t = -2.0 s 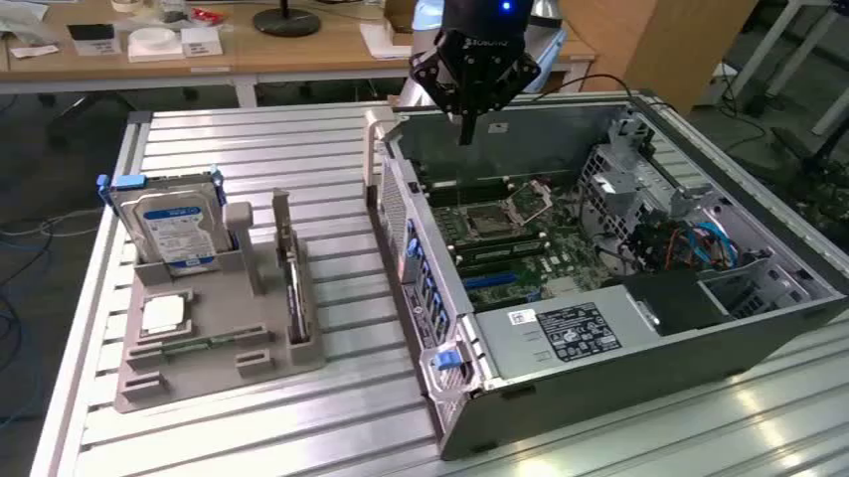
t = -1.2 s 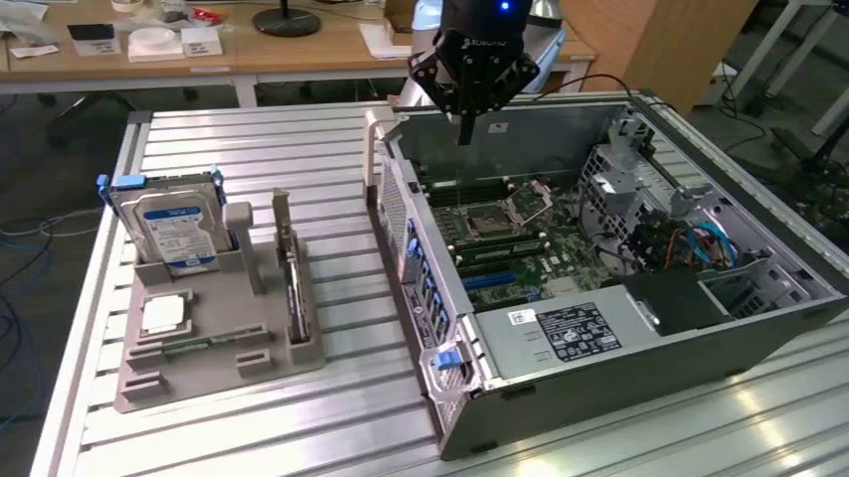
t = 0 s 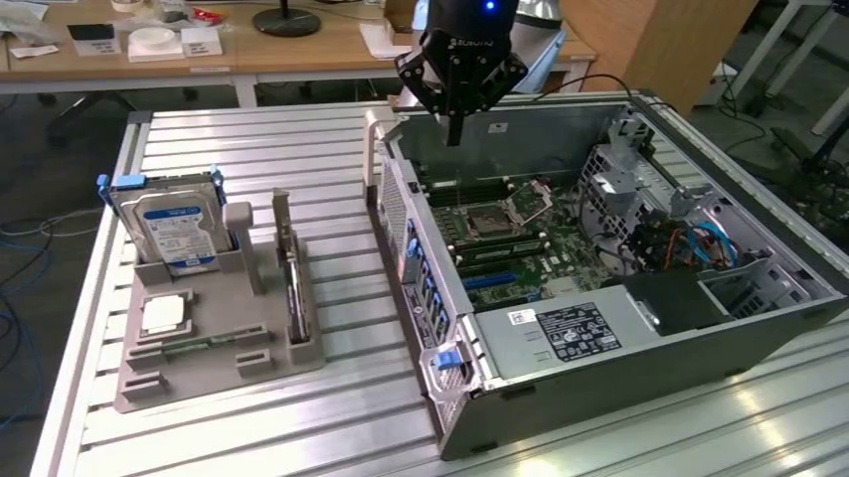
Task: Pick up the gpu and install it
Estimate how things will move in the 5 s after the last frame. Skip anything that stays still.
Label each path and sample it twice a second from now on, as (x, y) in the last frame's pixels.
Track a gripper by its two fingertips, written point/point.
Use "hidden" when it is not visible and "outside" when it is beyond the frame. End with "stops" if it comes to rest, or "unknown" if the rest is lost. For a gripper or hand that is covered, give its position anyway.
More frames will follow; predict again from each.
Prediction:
gripper: (448, 143)/(448, 143) (441, 143)/(440, 143) (434, 144)/(434, 144) (428, 144)/(427, 144) (421, 145)/(420, 145) (414, 146)/(413, 146) (406, 146)/(405, 146) (398, 147)/(398, 147) (391, 148)/(390, 148) (383, 148)/(382, 148) (375, 149)/(375, 149)

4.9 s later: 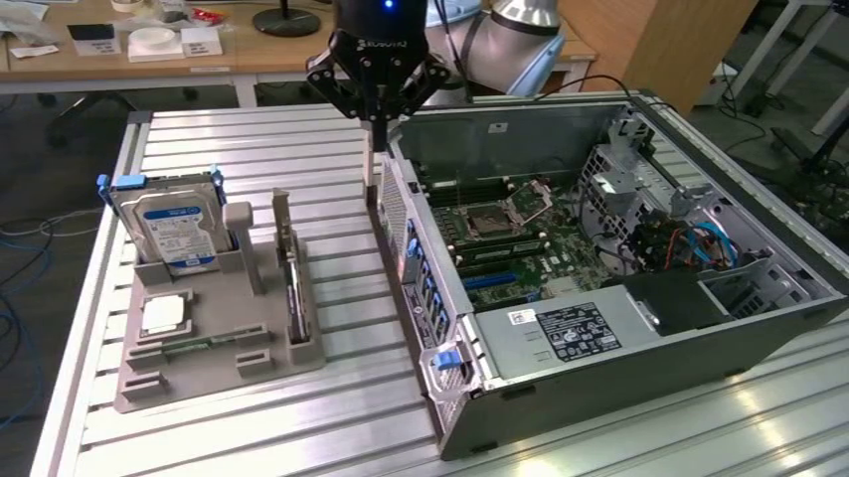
gripper: (377, 149)/(376, 149) (368, 150)/(367, 150) (357, 150)/(357, 150) (350, 151)/(349, 151) (346, 152)/(346, 152) (341, 153)/(341, 153) (330, 154)/(330, 154) (317, 156)/(316, 156) (304, 157)/(303, 158) (292, 160)/(291, 160) (280, 163)/(279, 163)

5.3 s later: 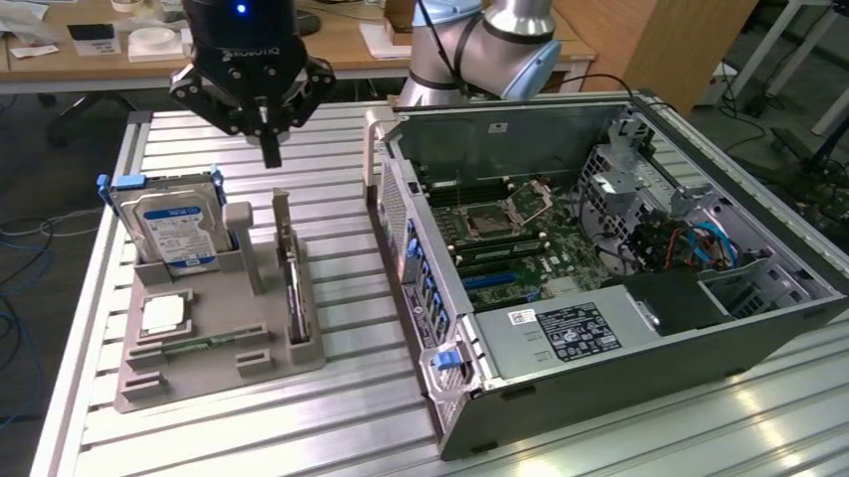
gripper: (273, 164)/(272, 164) (262, 166)/(261, 166) (258, 167)/(257, 167) (257, 168)/(256, 168) (257, 168)/(256, 168) (261, 168)/(251, 169) (274, 165)/(237, 170) (282, 163)/(228, 170) (286, 167)/(225, 175) (287, 170)/(225, 178) (289, 174)/(228, 183)

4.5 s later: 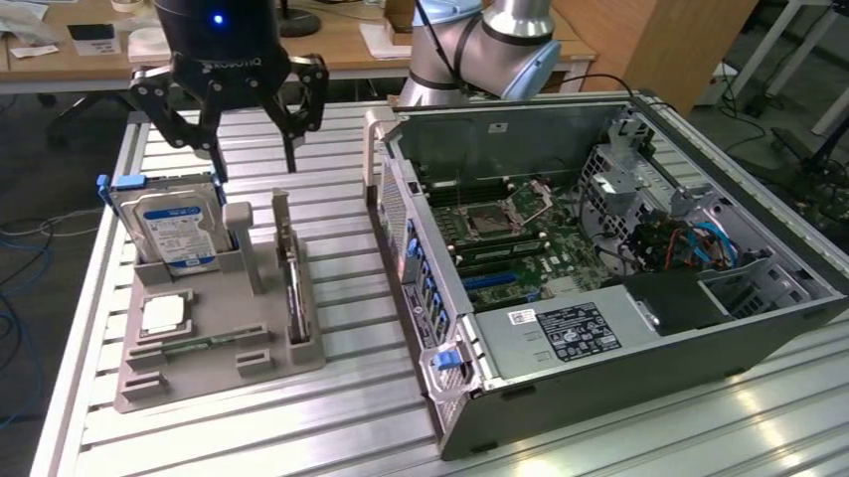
gripper: (287, 170)/(225, 178) (289, 174)/(228, 183) (290, 182)/(230, 191) (291, 192)/(231, 201) (292, 200)/(233, 209) (293, 206)/(235, 215) (295, 211)/(237, 221) (298, 216)/(241, 225) (299, 220)/(242, 229) (300, 223)/(244, 233) (300, 228)/(245, 237)

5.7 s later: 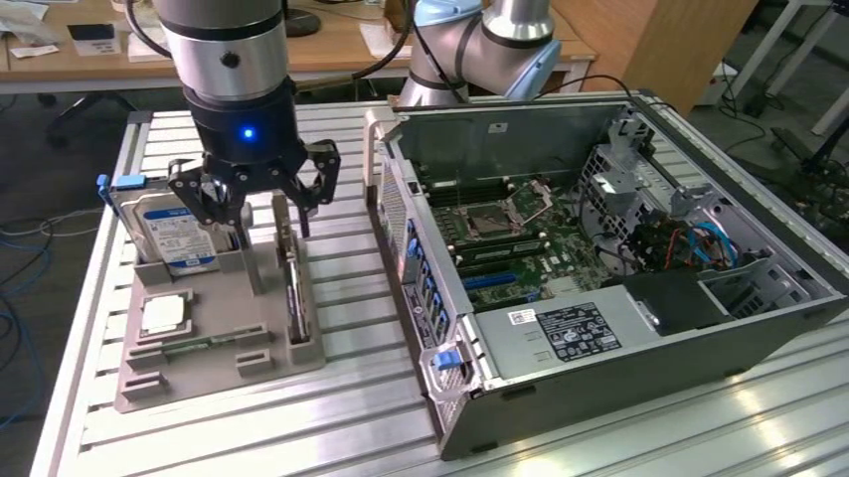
gripper: (301, 234)/(246, 244) (302, 238)/(248, 248) (304, 243)/(250, 253) (305, 248)/(252, 258) (306, 252)/(253, 262) (306, 256)/(254, 265) (308, 258)/(257, 268) (309, 260)/(258, 270) (309, 263)/(259, 273) (310, 268)/(260, 278) (310, 272)/(261, 281)

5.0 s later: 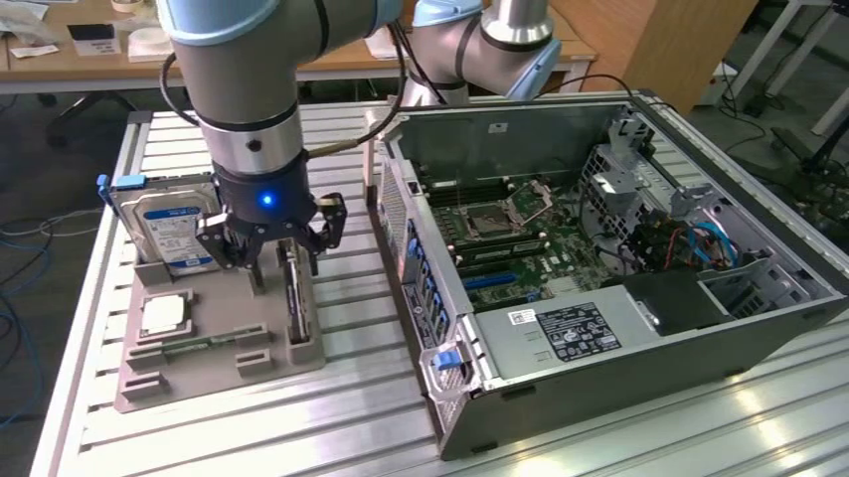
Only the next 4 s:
gripper: (310, 272)/(261, 281) (311, 277)/(262, 286) (312, 281)/(264, 290) (313, 284)/(265, 292) (313, 288)/(266, 296) stops

